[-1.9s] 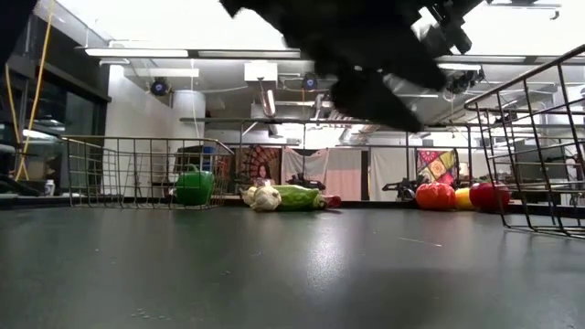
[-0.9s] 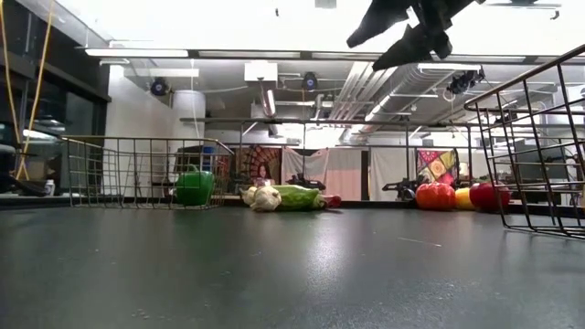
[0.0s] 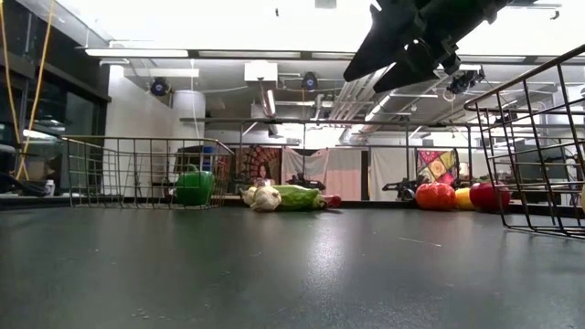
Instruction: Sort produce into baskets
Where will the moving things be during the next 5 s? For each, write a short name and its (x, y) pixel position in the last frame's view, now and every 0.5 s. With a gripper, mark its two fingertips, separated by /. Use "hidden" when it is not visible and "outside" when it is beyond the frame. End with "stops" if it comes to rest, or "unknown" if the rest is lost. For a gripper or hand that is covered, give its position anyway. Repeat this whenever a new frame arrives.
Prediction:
orange carrot: hidden hidden hidden hidden (87, 126) (114, 105) (160, 70) (155, 133) (151, 195) stops
left gripper: outside outside outside outside (137, 111)/(155, 119) (144, 91)/(164, 97) (155, 57)/(177, 60) (175, 79)/(197, 79) (195, 101)/(217, 97) outside outside

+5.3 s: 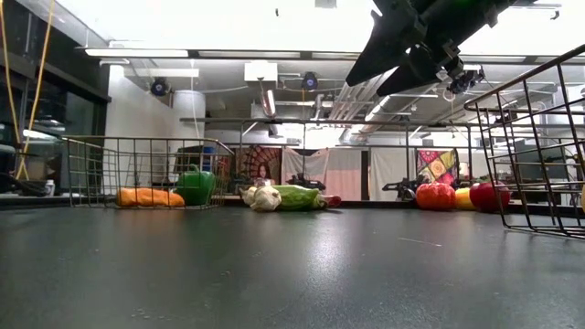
orange bell pepper: hidden hidden hidden hidden hidden hidden (181, 77) (178, 95) (178, 150) (160, 185) (147, 189)
left gripper: outside outside outside outside outside outside (175, 78)/(205, 88) (171, 96)/(199, 106) (174, 109)/(201, 120) (188, 125)/(213, 137) (194, 59)/(207, 112)
right gripper: (346, 84)/(377, 93) (346, 84)/(377, 94) (346, 84)/(377, 94) (346, 84)/(377, 94) (346, 84)/(377, 94) (346, 84)/(377, 95) (348, 86)/(377, 96) (350, 89)/(379, 98) (351, 90)/(380, 99) (351, 91)/(381, 100) (333, 97)/(365, 110)

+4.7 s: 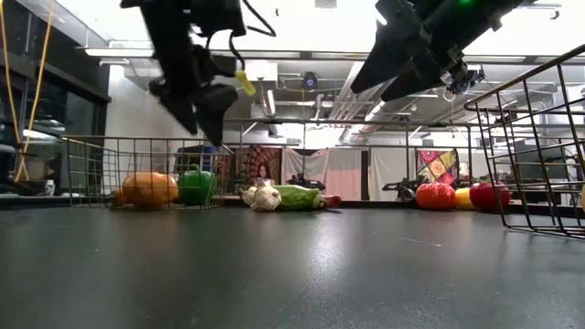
light green gourd: (287, 197) (287, 197) (287, 197) (287, 197) (260, 197) (243, 196) stops
red chili pepper: (296, 200) (296, 200) (296, 200) (296, 200) (285, 200) (278, 199) (279, 198) (281, 200) (283, 195) (302, 155) (363, 64)
left gripper: (195, 135)/(218, 147) (194, 8)/(200, 89) outside outside outside (156, 4)/(163, 9) (153, 12)/(161, 15) (152, 16)/(159, 19) (151, 16)/(159, 20) (148, 19)/(155, 23) (143, 22)/(151, 26)
right gripper: (351, 91)/(381, 101) (321, 101)/(355, 117) (276, 148)/(304, 154) (282, 189)/(301, 183) (284, 202)/(297, 195) (287, 207)/(295, 201) (287, 201)/(295, 196) (286, 203)/(295, 197) (292, 204)/(300, 199) (316, 158)/(322, 153) (365, 66)/(370, 60)

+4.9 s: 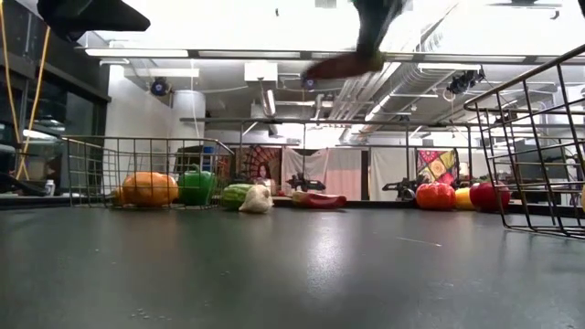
white garlic bulb: (257, 199) (257, 199) (257, 199) (257, 199) (257, 199) (257, 199) (257, 199) (257, 199) (257, 199) (257, 199) (247, 171)
red chili pepper: (344, 66) (438, 57) (532, 48) (435, 27) (293, 33) (208, 82) (193, 139) (170, 196) stops
left gripper: (143, 22)/(150, 26) (146, 24)/(153, 28) (149, 27)/(157, 31) (155, 12)/(162, 14) (158, 0)/(166, 2) outside outside outside outside outside outside
right gripper: (365, 66)/(370, 60) outside outside outside (293, 38)/(307, 44) (206, 82)/(219, 90) (214, 97)/(231, 110) (240, 90)/(262, 104) (230, 171)/(261, 174) (244, 195)/(272, 193) (235, 175)/(260, 172)

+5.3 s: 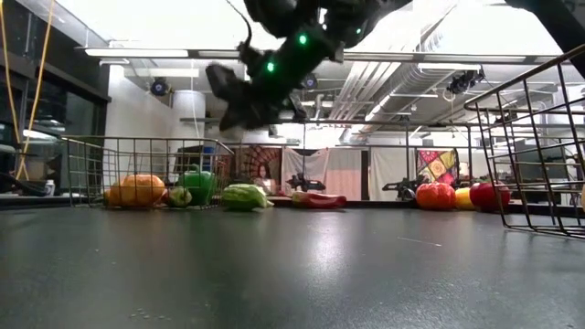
white garlic bulb: (232, 129) (218, 113) (209, 102) (218, 113) (200, 187) (201, 193) stops
left gripper: outside outside outside outside outside outside outside outside (265, 72)/(271, 74) (239, 81)/(245, 82) (225, 108)/(231, 108)
right gripper: (220, 130)/(243, 128) (207, 109)/(232, 113) (197, 95)/(222, 105) (203, 108)/(229, 116) (187, 106)/(215, 124) (250, 127)/(278, 133) (301, 150)/(331, 147) (308, 175)/(337, 177) (311, 192)/(338, 194) (320, 201)/(344, 197) (320, 200)/(338, 193)

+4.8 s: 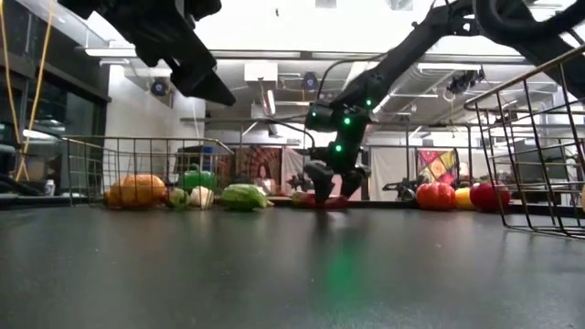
orange bell pepper: (138, 191) (138, 191) (138, 191) (138, 191) (138, 191) (138, 191) (138, 191) (130, 189) (124, 189) stops
red chili pepper: (321, 200) (307, 182) (344, 117) (326, 97) (308, 77) (260, 81) (204, 90) (175, 177) (169, 185) (169, 193) (169, 195)
left gripper: (229, 101)/(236, 102) (218, 117)/(224, 116) (192, 135)/(198, 133) (195, 84)/(202, 84) (199, 33)/(205, 34) (188, 16)/(194, 18) (173, 7)/(179, 10) (170, 5)/(176, 8) (170, 1)/(172, 21) (173, 1)/(172, 25) (174, 1)/(173, 26)
right gripper: (320, 207)/(344, 200) (320, 189)/(329, 182) (366, 122)/(376, 116) (339, 107)/(350, 105) (313, 91)/(325, 94) (261, 94)/(273, 100) (203, 102)/(214, 109) (194, 106)/(205, 115) (255, 128)/(264, 132) (249, 162)/(260, 164) (246, 159)/(257, 162)

